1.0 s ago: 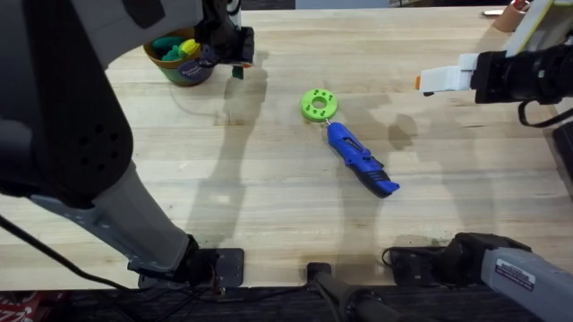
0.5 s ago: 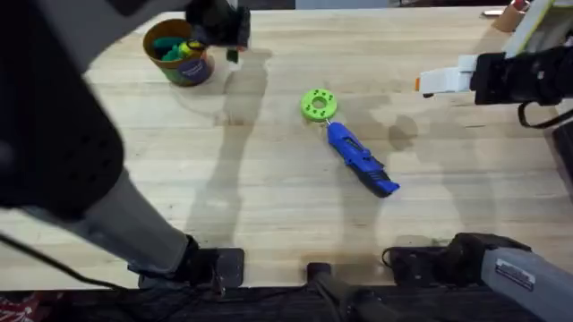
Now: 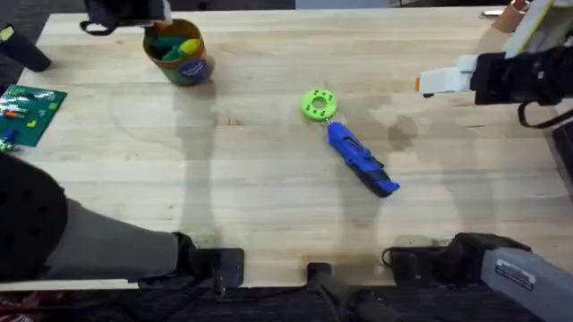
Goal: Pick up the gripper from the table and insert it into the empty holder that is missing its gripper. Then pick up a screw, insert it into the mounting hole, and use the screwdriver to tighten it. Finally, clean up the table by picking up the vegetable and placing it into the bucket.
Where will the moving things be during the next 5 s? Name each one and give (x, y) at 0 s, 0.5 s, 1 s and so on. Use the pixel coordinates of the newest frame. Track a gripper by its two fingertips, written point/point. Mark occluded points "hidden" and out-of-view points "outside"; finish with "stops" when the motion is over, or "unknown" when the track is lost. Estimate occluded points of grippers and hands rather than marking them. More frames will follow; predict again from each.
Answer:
small green toy vegetable: (151, 30) (166, 46) (165, 44) (165, 42) (165, 41) hidden hidden hidden hidden hidden hidden
left gripper: (146, 27)/(159, 25) (153, 42)/(168, 40) (130, 31)/(167, 26) (108, 19)/(166, 12) (126, 70)/(188, 61) (178, 121)/(240, 119) (179, 118)/(242, 116) (179, 118)/(242, 116) (178, 121)/(240, 121) (176, 115)/(233, 116) (174, 109)/(225, 110)
right gripper: (416, 84)/(477, 82) (416, 84)/(477, 82) (416, 84)/(477, 82) (416, 84)/(477, 82) (416, 85)/(477, 83) (413, 85)/(474, 83) (408, 84)/(470, 82) (407, 84)/(469, 82) (409, 93)/(470, 92) (412, 97)/(469, 94) (414, 102)/(468, 96)

